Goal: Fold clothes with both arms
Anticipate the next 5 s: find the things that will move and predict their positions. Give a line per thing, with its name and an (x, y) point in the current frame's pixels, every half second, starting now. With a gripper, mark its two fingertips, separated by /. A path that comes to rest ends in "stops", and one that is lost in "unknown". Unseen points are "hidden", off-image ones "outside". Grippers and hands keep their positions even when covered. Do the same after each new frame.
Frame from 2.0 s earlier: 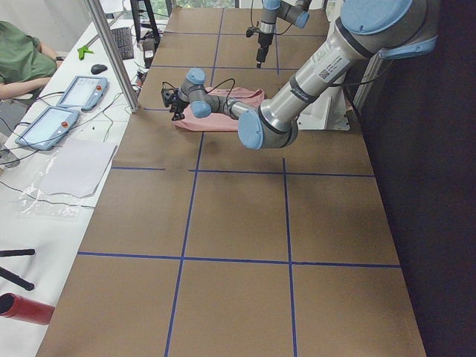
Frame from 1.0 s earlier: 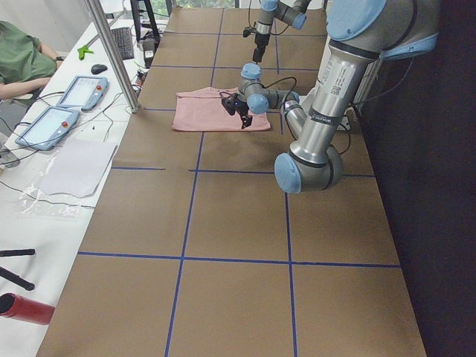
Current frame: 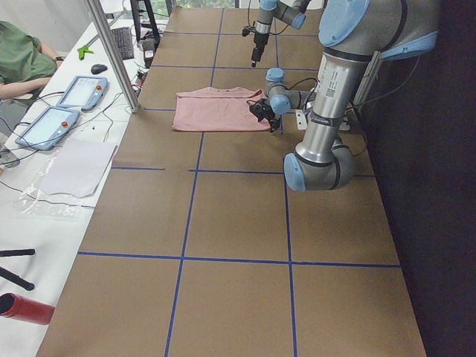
robot's left gripper: (271, 132)/(260, 122) (273, 131)/(263, 122) (269, 127)/(267, 125) (268, 124)/(268, 124) (267, 121)/(267, 121) (263, 117)/(263, 117) stops
robot's right gripper: (253, 68)/(258, 63) (253, 68)/(258, 63) (253, 68)/(258, 63) (251, 72)/(256, 66) (247, 86)/(253, 79) (252, 94)/(259, 86) (256, 98)/(262, 89) (257, 98)/(263, 90) (257, 97)/(260, 93) (256, 95)/(256, 94) (256, 93)/(256, 92)

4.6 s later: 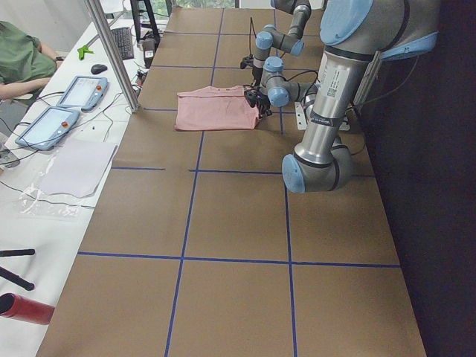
pink shirt: (218, 109) (226, 110) (234, 111) (238, 112) (229, 112) (220, 113) (215, 113) stops
robot's left gripper: (260, 118)/(260, 118) (264, 119)/(264, 119) (283, 118)/(283, 118) (285, 115)/(285, 114) (254, 115)/(253, 115) (224, 118)/(224, 118) (189, 131)/(186, 124) (181, 135)/(177, 119) (166, 148)/(167, 130) (154, 186)/(165, 168) (162, 227)/(179, 208)
robot's right gripper: (256, 94)/(256, 94) (256, 91)/(256, 91) (267, 87)/(267, 87) (269, 87)/(270, 87) (247, 89)/(247, 89) (219, 94)/(220, 94) (189, 94)/(193, 92) (178, 82)/(186, 77) (178, 51)/(184, 44) (201, 18)/(201, 10) (227, 0)/outside

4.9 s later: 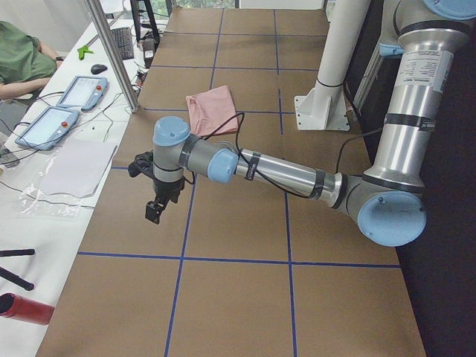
robot's left gripper: (157, 223)/(175, 204) (179, 253)/(194, 231) (192, 270)/(205, 246) (198, 267)/(209, 243) (201, 266)/(212, 242) (206, 262)/(211, 236) (206, 260)/(210, 234) stops
robot's right gripper: (223, 1)/outside (233, 2)/outside (232, 5)/outside (227, 11)/(228, 5) (227, 12)/(228, 6) (229, 12)/(230, 7) stops

